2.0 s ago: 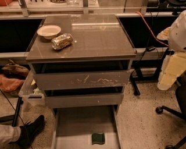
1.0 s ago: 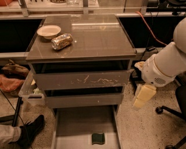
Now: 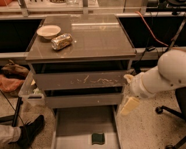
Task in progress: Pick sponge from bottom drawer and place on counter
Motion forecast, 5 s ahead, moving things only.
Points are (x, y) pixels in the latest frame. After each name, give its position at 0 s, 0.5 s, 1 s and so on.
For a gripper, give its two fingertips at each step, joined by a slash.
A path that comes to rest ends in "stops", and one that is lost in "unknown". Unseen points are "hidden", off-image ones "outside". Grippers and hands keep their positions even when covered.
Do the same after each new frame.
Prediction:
robot gripper: (122, 114)/(124, 76) (115, 114)/(121, 78) (113, 114)/(120, 78) (107, 120)/(114, 86) (103, 123)/(110, 91) (101, 125)/(108, 94) (98, 131)/(106, 103) (97, 138)/(106, 111) (98, 138)/(107, 112) (98, 140)/(105, 115) (98, 142)/(104, 117)

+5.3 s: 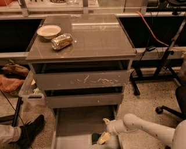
green and yellow sponge: (98, 139) (98, 139) (98, 139) (98, 139) (98, 139) (98, 139) (98, 139) (98, 138) (99, 136) (99, 133) (99, 130)
robot gripper: (99, 143)/(103, 119) (97, 145)/(104, 122) (95, 145)/(104, 123) (94, 146)/(102, 124) (92, 147)/(101, 125) (94, 147)/(102, 126) (94, 148)/(102, 127) (94, 144)/(101, 128) (94, 141)/(99, 129) (94, 137)/(100, 126) (94, 134)/(100, 124)

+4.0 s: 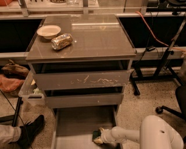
green and yellow sponge: (99, 136) (99, 133) (99, 130) (99, 126) (99, 123) (96, 121) (90, 116) (85, 111) (83, 110) (73, 99) (63, 88)
robot gripper: (94, 141)/(99, 129) (94, 137)/(100, 126) (94, 134)/(100, 124) (94, 130)/(100, 120) (94, 127)/(99, 117) (91, 125)/(97, 114) (86, 122)/(91, 109) (81, 117)/(85, 104) (79, 116)/(83, 102) (70, 106)/(72, 90) (60, 96)/(62, 79)

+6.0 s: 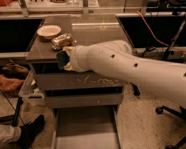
green and yellow sponge: (66, 60) (78, 51) (83, 48) (85, 42) (92, 26) (97, 23) (99, 25) (99, 31) (98, 36) (97, 40) (96, 44)
robot gripper: (64, 68)/(63, 49) (75, 60)/(75, 41) (80, 57)/(80, 38) (82, 51)/(82, 32) (90, 36)/(90, 16) (94, 31)/(95, 13) (95, 32)/(97, 16) (94, 37)/(97, 23) (93, 41)/(96, 28) (92, 45)/(94, 32) (91, 49)/(93, 37)

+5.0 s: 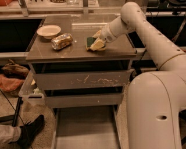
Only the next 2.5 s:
robot gripper: (91, 49)/(93, 37) (91, 49)/(93, 37) (90, 50)/(92, 37) (92, 48)/(97, 30) (95, 47)/(101, 22) (96, 46)/(104, 17)

